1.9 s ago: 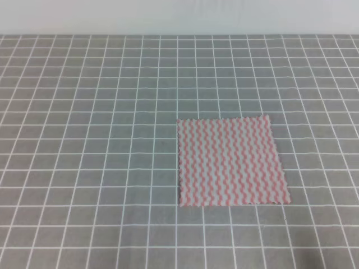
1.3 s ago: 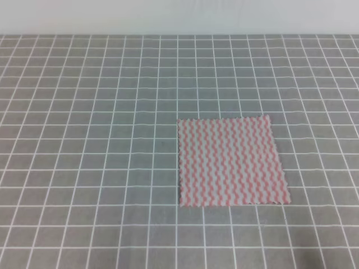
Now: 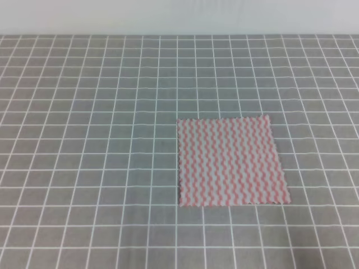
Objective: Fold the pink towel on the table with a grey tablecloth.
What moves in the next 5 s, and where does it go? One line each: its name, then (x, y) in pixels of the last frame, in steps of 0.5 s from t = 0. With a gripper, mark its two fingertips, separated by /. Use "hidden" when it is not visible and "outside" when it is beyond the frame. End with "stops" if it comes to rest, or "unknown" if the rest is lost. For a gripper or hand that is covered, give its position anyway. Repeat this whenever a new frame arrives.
left gripper: outside outside outside outside outside outside outside (185, 147)/(181, 156) (185, 147)/(181, 156) (185, 147)/(180, 156) (172, 168)/(165, 176)
right gripper: outside outside outside outside outside outside outside (271, 179)/(285, 194) (268, 181)/(280, 200) (266, 179)/(281, 199) (261, 152)/(275, 171)

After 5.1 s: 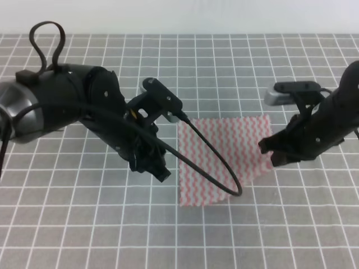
pink and white zigzag towel: (224, 156) (222, 152) (223, 150) (223, 148) (224, 147) (226, 146) (226, 143) (227, 141) (227, 140) stops
left gripper: (169, 174)/(162, 181) (192, 194)/(179, 210) (199, 193)/(187, 212) (203, 190)/(192, 209) (201, 191)/(194, 202) (205, 186)/(198, 192) (204, 175)/(199, 181) (214, 164)/(207, 170) (207, 154)/(201, 160) (208, 151)/(202, 157) (206, 147)/(201, 153)
right gripper: (260, 146)/(274, 164) (259, 133)/(271, 151) (258, 131)/(271, 147) (258, 129)/(270, 145) (258, 129)/(271, 145) (257, 133)/(271, 148) (257, 129)/(270, 143) (257, 126)/(272, 138) (255, 128)/(270, 138) (253, 124)/(266, 133) (252, 123)/(260, 129)

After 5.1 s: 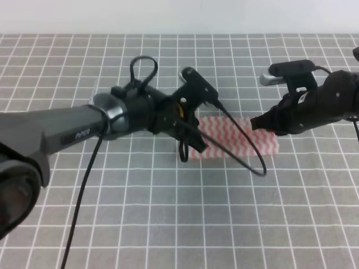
left gripper: (206, 146)/(200, 152) (208, 145)/(202, 151) (209, 146)/(203, 152) (204, 133)/(201, 148) (199, 119)/(199, 141) (190, 100)/(194, 121) (191, 89)/(198, 111) (221, 118)/(228, 141) (225, 155)/(219, 162) (222, 142)/(217, 150) (220, 148)/(215, 156)
right gripper: (252, 122)/(259, 128) (251, 117)/(255, 123) (250, 121)/(254, 127) (251, 119)/(264, 128) (254, 117)/(272, 128) (258, 115)/(272, 125) (262, 114)/(273, 124) (262, 121)/(273, 132) (260, 126)/(271, 138) (256, 126)/(265, 141) (254, 128)/(264, 143)

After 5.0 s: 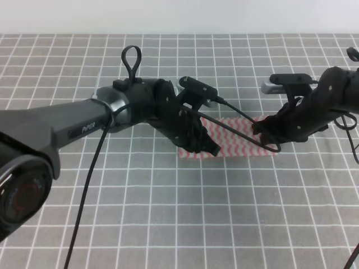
pink and white zigzag towel: (227, 137) (225, 137) (221, 137) (215, 137) (208, 136) (204, 137) (202, 138) (202, 138) (202, 138) (202, 138) (198, 140)
left gripper: (220, 148)/(215, 156) (220, 148)/(215, 156) (220, 146)/(215, 154) (212, 101)/(208, 109) (197, 60)/(193, 70) (197, 62)/(192, 72) (197, 62)/(192, 73) stops
right gripper: (254, 128)/(264, 143) (252, 119)/(266, 133) (243, 105)/(253, 122) (236, 100)/(241, 118) (210, 106)/(214, 124) (188, 115)/(193, 132) (181, 116)/(186, 133) (181, 114)/(186, 132) (183, 114)/(188, 132) (187, 114)/(190, 133) (173, 133)/(177, 152)

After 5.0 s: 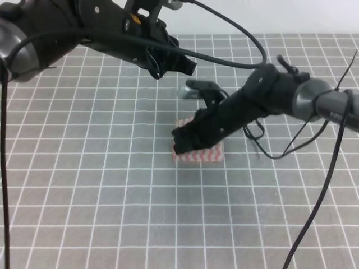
left gripper: (196, 64)/(191, 75) (196, 71)/(191, 81) (200, 109)/(195, 118) (204, 143)/(193, 154) (203, 129)/(192, 138) outside outside outside outside outside outside
right gripper: (173, 133)/(177, 152) (204, 114)/(211, 127) (207, 108)/(213, 122) (210, 118)/(215, 137) (214, 99)/(219, 114) outside outside outside outside (329, 141)/(328, 156) outside

